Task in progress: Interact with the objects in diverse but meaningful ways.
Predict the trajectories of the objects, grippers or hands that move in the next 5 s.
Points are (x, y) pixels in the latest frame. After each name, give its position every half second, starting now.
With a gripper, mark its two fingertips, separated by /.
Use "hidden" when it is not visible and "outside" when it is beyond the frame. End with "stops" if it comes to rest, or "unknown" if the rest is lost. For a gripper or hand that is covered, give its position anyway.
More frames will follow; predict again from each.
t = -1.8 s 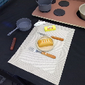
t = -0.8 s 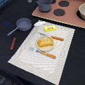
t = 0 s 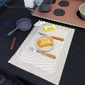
white toy fish: (40, 24) (40, 24) (40, 24) (40, 24) (40, 24) (40, 24) (40, 24) (40, 24) (41, 23) (42, 20) (39, 22)
gripper: (34, 12)/(38, 6) (36, 18)/(38, 12) (37, 22)/(36, 16) (38, 24)/(37, 17) (40, 26)/(38, 20) (41, 26)/(39, 19) (41, 26)/(39, 20) (41, 26)/(39, 22) (41, 25)/(40, 23) (43, 20)/(42, 17) (39, 21)/(39, 19)

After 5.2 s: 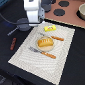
white toy fish: (37, 24) (31, 33) (31, 40) (32, 46) (32, 56) (31, 61) (32, 60) stops
gripper: (36, 24)/(36, 22) (31, 31)/(32, 28) (31, 38)/(32, 35) (32, 45)/(33, 41) (32, 55)/(34, 51) (31, 61)/(32, 57) (30, 65)/(35, 54) (33, 61)/(40, 49) (36, 47)/(42, 35) (40, 33)/(45, 22) (50, 24)/(52, 14)

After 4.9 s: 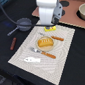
yellow butter box: (50, 28) (50, 28) (50, 28) (50, 28) (50, 28) (50, 28) (50, 28) (50, 28) (51, 26) (52, 21) (49, 17)
gripper: (48, 25)/(51, 15) (55, 20)/(55, 11) (56, 23)/(55, 14) (56, 28)/(54, 20) (55, 28)/(53, 21) (54, 30)/(51, 23) (54, 31)/(51, 23) (55, 29)/(53, 25) (55, 28)/(54, 25) (57, 21)/(55, 18) (56, 17)/(54, 13)

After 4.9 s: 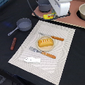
yellow butter box: (50, 16) (45, 21) (40, 26) (36, 31) (33, 34) (29, 37) (28, 39) stops
gripper: (56, 17)/(54, 14) (53, 20)/(52, 17) (48, 26)/(46, 23) (40, 33)/(40, 29) (35, 36)/(34, 32) (31, 39)/(31, 35) (31, 40)/(31, 34) (34, 34)/(33, 26) (42, 20)/(39, 13) (48, 6)/outside outside

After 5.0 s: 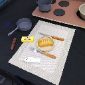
gray two-handled pot: (45, 5) (45, 5) (45, 5) (45, 5) (45, 5) (45, 5) (45, 5) (44, 5) (44, 4) (48, 1) (50, 0)
gripper: outside outside outside outside outside (49, 3)/outside (49, 6)/(44, 0) (49, 7)/(44, 3) (47, 6)/(46, 5) (51, 2)/(51, 2) outside

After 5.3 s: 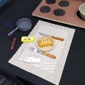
gray two-handled pot: hidden hidden hidden (62, 0) (60, 3) (59, 5) (59, 6) (60, 7) (60, 8) stops
gripper: outside outside outside outside (65, 4)/(65, 4) (64, 6)/(64, 6) (64, 8)/(64, 8) (65, 9)/(64, 9) (65, 11)/(65, 11) (67, 11)/(65, 8) (72, 3)/outside

